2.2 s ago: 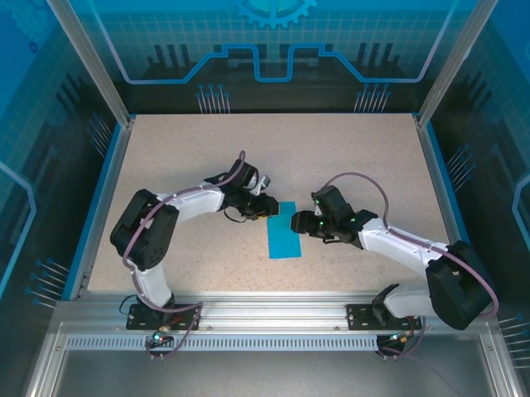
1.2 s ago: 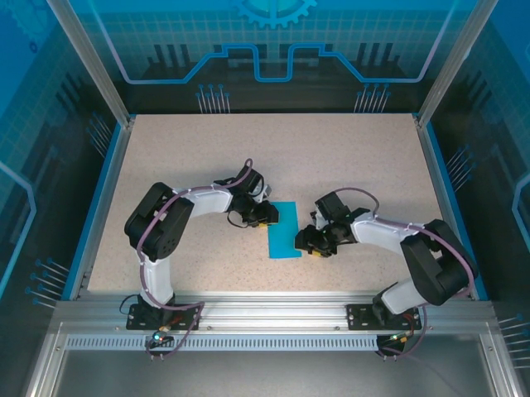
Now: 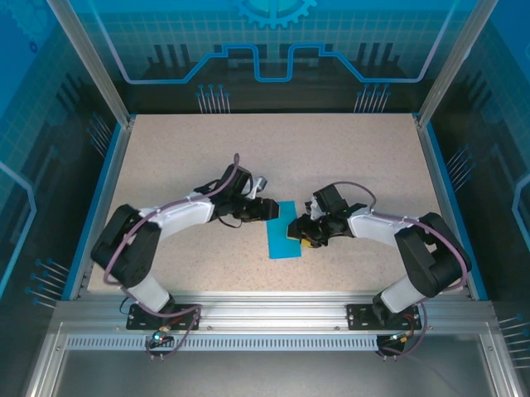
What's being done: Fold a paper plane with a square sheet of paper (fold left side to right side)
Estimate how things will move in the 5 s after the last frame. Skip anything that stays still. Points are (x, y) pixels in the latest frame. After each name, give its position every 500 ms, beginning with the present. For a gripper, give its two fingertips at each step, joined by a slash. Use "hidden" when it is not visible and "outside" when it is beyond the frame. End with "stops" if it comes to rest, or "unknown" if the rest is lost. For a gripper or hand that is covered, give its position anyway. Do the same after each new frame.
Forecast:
robot's left gripper: (265, 217)/(278, 215) (275, 235)/(291, 246) (288, 245)/(305, 262) (289, 240)/(304, 255) (294, 246)/(296, 248) (291, 243)/(292, 243) (284, 238)/(284, 238) (278, 233)/(279, 233) (274, 237)/(275, 237) stops
robot's right gripper: (288, 236)/(297, 241) (285, 222)/(293, 227) (285, 223)/(293, 228) (285, 222)/(293, 227) (286, 223)/(294, 228) (290, 210)/(300, 217) (307, 228)/(311, 229) (296, 253)/(296, 253) stops

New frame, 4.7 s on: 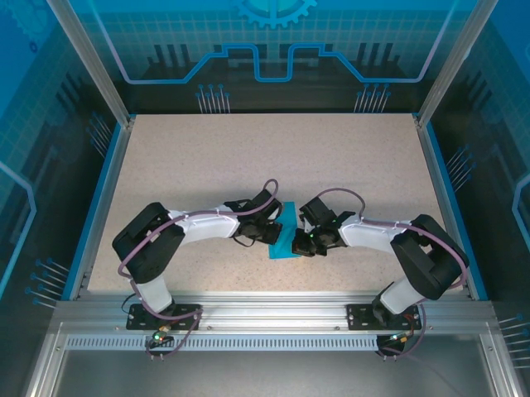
robot's right gripper: (295, 252)/(295, 252) (295, 252)/(295, 252) (295, 252)/(295, 252) (294, 252)/(295, 252) (295, 252)/(295, 252) (294, 252)/(294, 252) (292, 238)/(292, 238) (283, 227)/(283, 227) (286, 232)/(286, 232) stops

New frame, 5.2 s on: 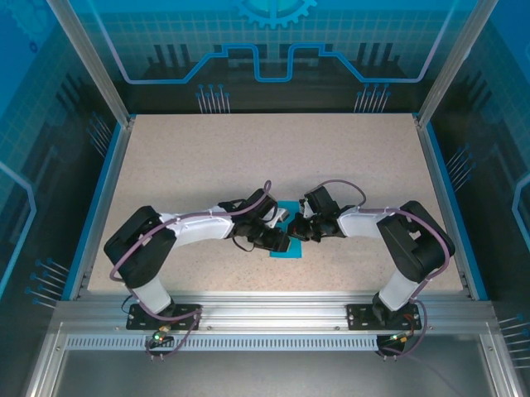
robot's left gripper: (280, 247)/(287, 249) (279, 248)/(284, 249) (276, 250)/(280, 250) (274, 250)/(277, 251) stops
robot's right gripper: (288, 234)/(289, 234) (289, 234)/(289, 234) (289, 234)/(289, 234) (289, 234)/(289, 234) (289, 228)/(289, 228) (282, 240)/(282, 240) (282, 244)/(282, 244) (285, 243)/(285, 243) (300, 231)/(300, 231) (302, 225)/(302, 225) (290, 236)/(290, 236)

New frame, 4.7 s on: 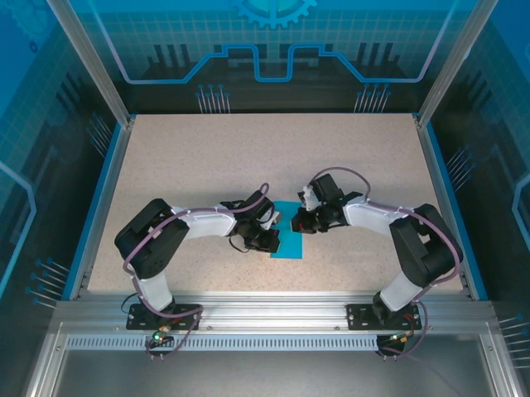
blue sheet of paper: (287, 230) (287, 230) (287, 230) (287, 230) (287, 230) (288, 230) (288, 230) (288, 230) (288, 230) (291, 221) (293, 212)
robot's left gripper: (275, 251)/(276, 251) (276, 251)/(277, 251) (282, 249)/(282, 249) (279, 253)/(279, 253) (274, 255)/(274, 255) (269, 256)/(270, 256) (258, 248)/(266, 248) (270, 232)/(280, 231) (277, 229)/(278, 229) (275, 229)/(276, 229) (266, 225)/(275, 225)
robot's right gripper: (293, 229)/(293, 229) (289, 236)/(289, 236) (290, 236)/(290, 236) (291, 237)/(291, 237) (291, 237)/(291, 237) (291, 237)/(291, 237) (292, 222)/(298, 223) (302, 225)/(318, 227) (301, 234)/(316, 236) (289, 233)/(302, 238) (287, 230)/(288, 230)

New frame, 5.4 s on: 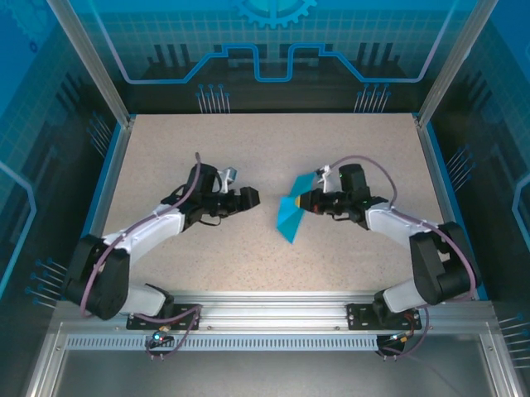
blue sheet of paper: (295, 205) (289, 161) (279, 161) (274, 167) (265, 188) (258, 209) (257, 214) (264, 220) stops
robot's left gripper: (242, 207)/(260, 200) (254, 184)/(264, 178) (268, 177)/(272, 175) (269, 178)/(269, 178) (259, 199)/(260, 199) (247, 215)/(248, 215) (256, 225)/(256, 225) (269, 229)/(274, 230) (271, 218)/(288, 219) (241, 216)/(258, 211) (242, 225)/(258, 218)
robot's right gripper: (296, 203)/(296, 203) (292, 167)/(292, 167) (279, 169)/(279, 169) (279, 172)/(280, 171) (314, 181)/(328, 182) (347, 203)/(376, 209) (350, 211)/(379, 218) (343, 213)/(370, 220) (331, 216)/(354, 222) (299, 208)/(308, 209) (277, 194)/(281, 195)

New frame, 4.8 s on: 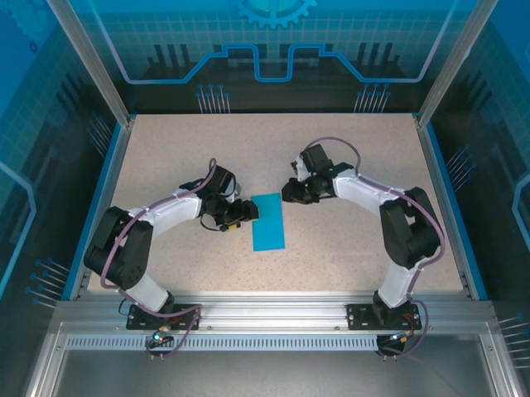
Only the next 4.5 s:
robot's left gripper: (240, 225)/(256, 219) (243, 227)/(259, 220) (246, 233)/(261, 225) (249, 232)/(264, 225) (251, 233)/(265, 226) (254, 232)/(268, 226) (259, 225)/(273, 217) (263, 224)/(275, 216) (265, 219)/(278, 215) (266, 219)/(274, 216)

